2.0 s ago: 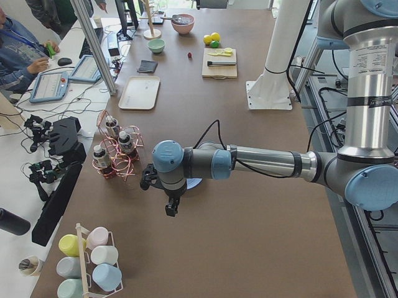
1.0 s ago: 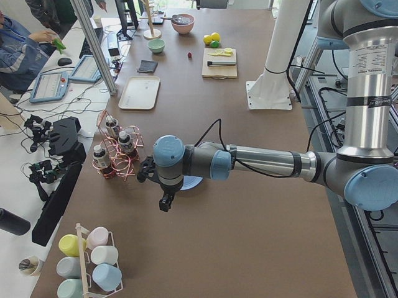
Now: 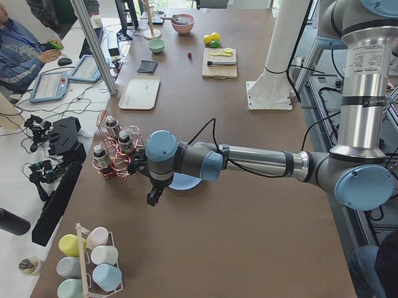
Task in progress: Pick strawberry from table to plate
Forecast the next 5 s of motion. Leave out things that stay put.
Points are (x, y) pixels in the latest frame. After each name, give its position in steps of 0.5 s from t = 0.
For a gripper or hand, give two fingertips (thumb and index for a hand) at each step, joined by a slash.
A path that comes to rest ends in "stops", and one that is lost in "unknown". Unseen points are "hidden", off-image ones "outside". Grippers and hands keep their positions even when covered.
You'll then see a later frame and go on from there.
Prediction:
blue plate: (182, 170) (182, 170) (182, 170) (182, 170) (181, 165) (178, 155) (175, 146) (176, 124) (177, 100) (181, 95) (185, 90)
robot's left gripper: (155, 201)/(167, 181) (149, 190)/(159, 170) (155, 189)/(165, 172) (162, 196)/(171, 180) (168, 196)/(176, 182) (173, 190)/(175, 187) (168, 172)/(168, 171) (166, 138)/(167, 138) (174, 113)/(174, 112) (182, 102)/(182, 102) (182, 103)/(182, 102)
robot's right gripper: (198, 11)/(197, 6) (195, 10)/(193, 5) (191, 12)/(189, 7) (190, 13)/(189, 8) (191, 13)/(189, 8) (191, 14)/(189, 8) (191, 14)/(189, 8) (190, 13)/(189, 8) (189, 14)/(188, 9) (189, 15)/(187, 10) (186, 18)/(185, 13)

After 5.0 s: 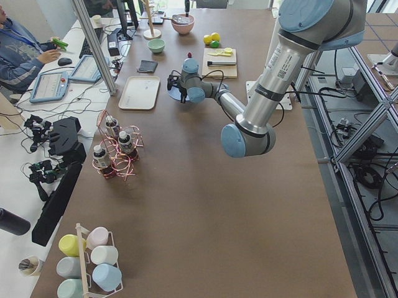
hand of seated person on the left: (55, 50)/(61, 52) (52, 47)/(57, 47) (49, 43)/(54, 43) (48, 43)/(53, 42) (49, 44)/(54, 43) (50, 45)/(55, 45) stops
hand of seated person on the right: (53, 41)/(62, 43) (49, 40)/(58, 42) (45, 39)/(53, 40) (45, 40)/(52, 40) (45, 41)/(53, 41) (47, 41)/(54, 42) (48, 41)/(55, 42) stops
robot's left gripper: (182, 103)/(182, 102) (183, 104)/(184, 101) (179, 110)/(181, 98) (164, 130)/(170, 117) (150, 163)/(160, 147) (149, 172)/(161, 155) (150, 172)/(161, 156) (151, 173)/(162, 156) (151, 173)/(162, 156) (152, 174)/(163, 157) (157, 179)/(167, 161)
robot's right gripper: (186, 18)/(185, 13) (184, 20)/(183, 15) (181, 28)/(181, 22) (179, 36)/(180, 30) (180, 43)/(180, 36) (183, 53)/(183, 46) (184, 59)/(185, 53) (187, 59)/(188, 54) (188, 59)/(188, 56) (184, 61)/(184, 59) (182, 66)/(184, 64)

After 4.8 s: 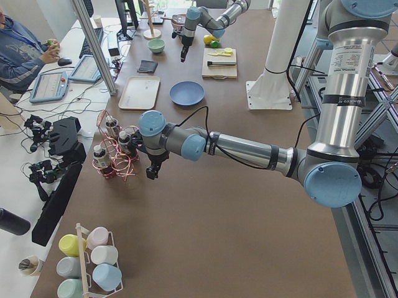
robot's left gripper: (156, 177)/(166, 159) (160, 182)/(169, 164) (163, 185)/(172, 167) (163, 185)/(172, 167) (163, 185)/(172, 167) (164, 188)/(173, 170) (167, 195)/(174, 176) (169, 210)/(176, 189) (172, 217)/(179, 195) (173, 219)/(179, 198) (173, 222)/(179, 200)
robot's right gripper: (181, 63)/(182, 61) (185, 75)/(187, 73) (185, 89)/(188, 87) (187, 95)/(190, 93) (187, 95)/(190, 93) (185, 95)/(190, 90) (180, 88)/(186, 82) (175, 67)/(180, 61) (176, 39)/(178, 33) (185, 17)/(183, 10) (193, 6)/outside

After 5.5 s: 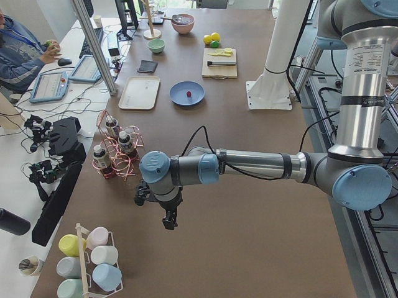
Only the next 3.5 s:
robot's left gripper: (175, 225)/(180, 202) (176, 226)/(181, 203) (179, 232)/(183, 208) (180, 235)/(184, 211) stops

